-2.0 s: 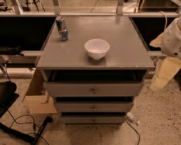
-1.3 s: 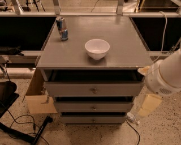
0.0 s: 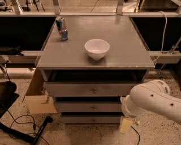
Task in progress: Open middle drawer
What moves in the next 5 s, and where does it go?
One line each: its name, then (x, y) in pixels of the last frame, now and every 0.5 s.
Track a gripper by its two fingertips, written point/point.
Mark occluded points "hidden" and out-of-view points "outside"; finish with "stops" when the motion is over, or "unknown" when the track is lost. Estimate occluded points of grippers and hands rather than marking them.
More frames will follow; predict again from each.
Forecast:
gray wooden drawer with knob: (94, 105) (94, 105) (94, 105) (94, 105) (94, 105) (94, 105) (94, 105) (94, 106) (94, 107) (94, 108) (94, 109)
robot gripper with yellow fingers: (122, 134)/(121, 98) (121, 131)/(119, 99) (119, 128)/(118, 99) (118, 125)/(116, 99) (116, 125)/(115, 99) (115, 125)/(114, 100) (116, 121)/(115, 104) (118, 116)/(117, 108) (119, 114)/(118, 110) (119, 115)/(119, 111) (120, 117)/(119, 113)

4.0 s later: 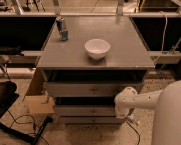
gray wooden drawer with knob: (94, 107) (94, 108) (94, 109) (94, 111) stops
robot gripper with yellow fingers: (119, 114)/(118, 110) (119, 115)/(119, 111) (120, 117)/(119, 113) (122, 120)/(121, 116) (126, 124)/(125, 119) (130, 128)/(129, 123) (129, 127)/(128, 122) (127, 131)/(124, 114) (126, 137)/(120, 109) (126, 137)/(120, 110) (125, 137)/(120, 111)

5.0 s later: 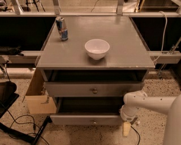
gray wooden drawer with knob: (94, 112) (94, 113) (94, 116) (93, 119) (94, 119) stops
robot gripper with yellow fingers: (125, 137)/(120, 111) (125, 135)/(121, 117) (125, 135)/(122, 123) (126, 136)/(123, 127) (127, 136)/(124, 127) (128, 137)/(125, 128) (129, 138)/(126, 129) stops

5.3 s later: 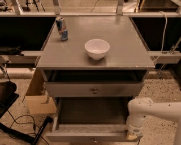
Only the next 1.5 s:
robot gripper with yellow fingers: (129, 139)/(126, 129) (129, 139)/(126, 129) (131, 144)/(126, 125) (138, 144)/(128, 122)

